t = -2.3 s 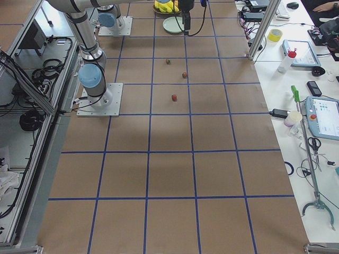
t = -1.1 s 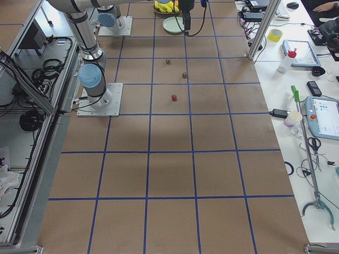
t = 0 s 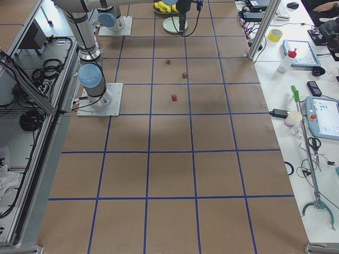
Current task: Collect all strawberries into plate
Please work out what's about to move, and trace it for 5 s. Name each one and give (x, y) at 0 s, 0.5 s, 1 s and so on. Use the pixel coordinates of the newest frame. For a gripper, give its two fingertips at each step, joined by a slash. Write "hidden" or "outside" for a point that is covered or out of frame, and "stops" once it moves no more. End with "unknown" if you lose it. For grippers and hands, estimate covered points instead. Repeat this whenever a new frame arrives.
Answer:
dark red strawberry: (168, 61) (168, 61) (168, 61) (168, 61) (168, 61) (169, 56) (171, 51) (172, 47) hidden hidden (174, 50)
robot's right gripper: (181, 25)/(181, 35) (175, 40)/(174, 49) (170, 52)/(169, 61) (169, 55)/(167, 63) (167, 58)/(166, 64) (167, 59)/(166, 63) (171, 52)/(170, 56) (172, 44)/(171, 48) (172, 43)/(171, 48) (178, 40)/(178, 50) (186, 51)/(188, 61)

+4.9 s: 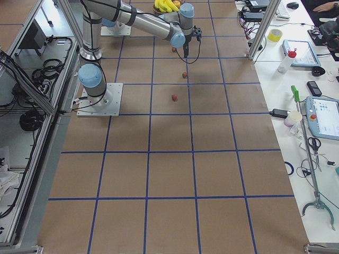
red strawberry: (184, 75) (184, 75) (184, 75) (184, 75) (184, 75) (187, 72) (185, 66) (183, 61) (179, 54) (174, 49) hidden
robot's left gripper: outside outside/(186, 1) (184, 16)/(184, 21) (181, 32)/(181, 38) (176, 41)/(176, 48) (175, 44)/(174, 51) (175, 46)/(174, 52) (176, 46)/(175, 49) (181, 33)/(181, 35) (181, 24)/(181, 26) (180, 20)/(180, 22)
robot's right gripper: (185, 48)/(186, 57) (186, 60)/(189, 69) (184, 67)/(187, 75) (184, 71)/(186, 76) (184, 73)/(185, 76) (186, 70)/(187, 73) (187, 64)/(187, 67) (185, 60)/(185, 63) (179, 51)/(178, 54) (174, 47)/(173, 50) (177, 44)/(176, 49)

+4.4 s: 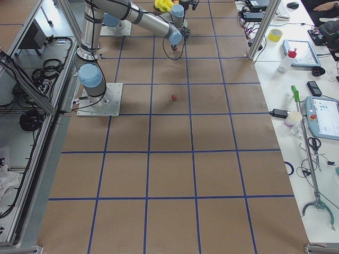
red strawberry: (174, 49) hidden hidden hidden hidden (179, 41) (181, 35) (183, 29) hidden hidden hidden
red strawberry: (174, 98) (174, 98) (174, 98) (174, 98) (174, 98) (175, 96) (177, 90) (179, 85) (177, 71) (173, 49) (172, 47)
robot's left gripper: (181, 25)/(181, 27) (180, 20)/(180, 23) (181, 17)/(181, 21) (183, 21)/(184, 27) (179, 34)/(180, 40) (174, 42)/(177, 49) (174, 47)/(176, 50) (181, 36)/(182, 38) (184, 19)/(184, 21) (181, 19)/(181, 21) (181, 16)/(180, 21)
robot's right gripper: (175, 47)/(174, 50) (176, 45)/(175, 49) (184, 48)/(182, 57) (186, 74)/(186, 83) (181, 88)/(180, 97) (175, 92)/(175, 101) (174, 96)/(174, 100) (178, 91)/(177, 95) (181, 64)/(180, 67) (175, 45)/(173, 49) (174, 40)/(172, 46)

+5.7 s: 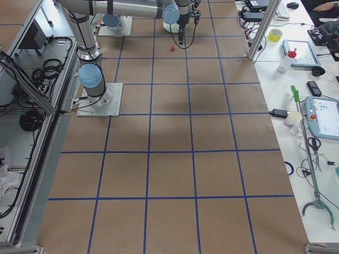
red strawberry: (173, 49) (173, 49) (173, 49) (173, 48) (176, 44) (178, 41) (180, 38) hidden hidden (169, 23) (169, 23)
robot's left gripper: (184, 19)/(184, 24) (180, 33)/(181, 39) (174, 42)/(175, 49) (173, 46)/(174, 52) (173, 48)/(174, 51) (175, 47)/(175, 50) (183, 33)/(183, 36) (184, 21)/(184, 23) (180, 21)/(180, 23) (181, 17)/(181, 22) (183, 4)/(184, 10)
robot's right gripper: (183, 35)/(181, 44) (182, 30)/(183, 40) (186, 28)/(189, 38) (187, 27)/(190, 37) stops

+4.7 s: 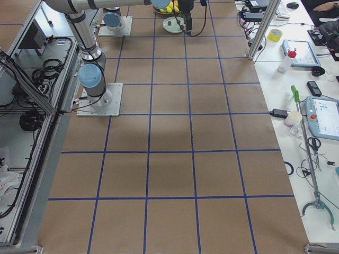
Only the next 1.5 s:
robot's left gripper: (181, 12)/(182, 18) outside/(185, 2) outside outside

